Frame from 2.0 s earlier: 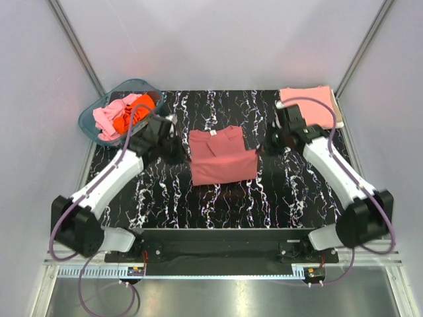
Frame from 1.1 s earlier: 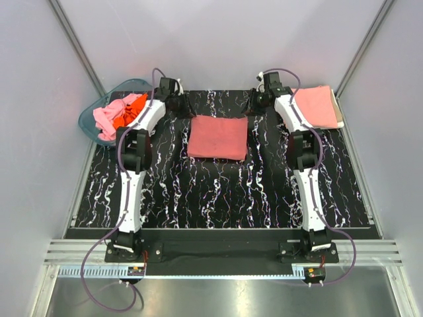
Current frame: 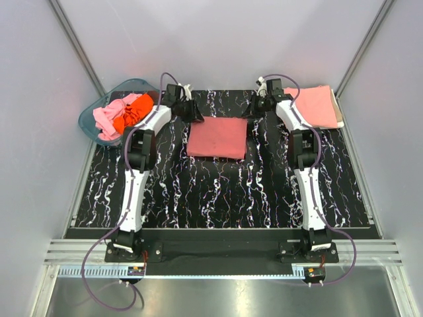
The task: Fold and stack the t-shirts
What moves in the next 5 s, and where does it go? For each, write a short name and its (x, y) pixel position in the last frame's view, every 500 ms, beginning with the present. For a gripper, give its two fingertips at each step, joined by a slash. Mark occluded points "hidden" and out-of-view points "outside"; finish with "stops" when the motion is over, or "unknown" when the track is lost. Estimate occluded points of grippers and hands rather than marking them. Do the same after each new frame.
dusty red t-shirt: (217, 137) (216, 136) (215, 135) (215, 135) (216, 142) (217, 152) (217, 155) (216, 155) (216, 155) (216, 155) (220, 153)
robot's left gripper: (200, 121)/(203, 120) (195, 118)/(199, 117) (189, 136)/(193, 134) (187, 148)/(190, 147) (187, 165)/(187, 165) (178, 157)/(180, 157) (177, 153)/(180, 153) (181, 154)/(184, 154) (196, 160)/(199, 160) (199, 144)/(202, 146) (199, 146)/(203, 148)
robot's right gripper: (242, 117)/(243, 117) (241, 115)/(248, 118) (241, 138)/(249, 141) (238, 152)/(242, 153) (241, 167)/(241, 167) (244, 167)/(248, 168) (247, 148)/(249, 148) (246, 143)/(254, 146) (243, 136)/(250, 138) (238, 142)/(244, 143) (247, 142)/(247, 142)

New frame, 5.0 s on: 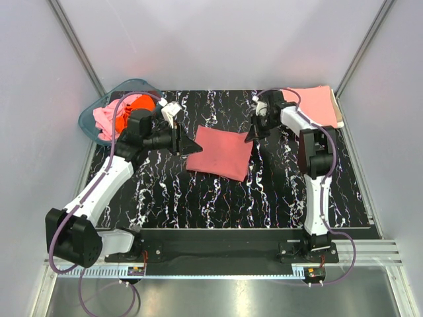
dusty red t-shirt: (220, 153) (250, 132) (275, 126) (294, 108) (301, 110) (302, 110) (305, 103) stops
robot's left gripper: (199, 146)/(203, 148) (199, 147)/(203, 149) (200, 148)/(203, 149) (200, 148)/(204, 149) (201, 149)/(205, 150) (202, 150)/(205, 151) (201, 150)/(205, 151) (202, 153)/(205, 154) (198, 151)/(203, 152) (178, 121)/(192, 127) (170, 126)/(185, 135)
robot's right gripper: (247, 142)/(247, 142) (266, 118)/(266, 118) (290, 108)/(290, 108) (310, 85)/(310, 85) (323, 88)/(323, 88) (323, 89)/(323, 89) (328, 79)/(328, 79) (328, 83)/(332, 81) (331, 72)/(354, 70) (302, 101)/(320, 112) (291, 131)/(304, 143)

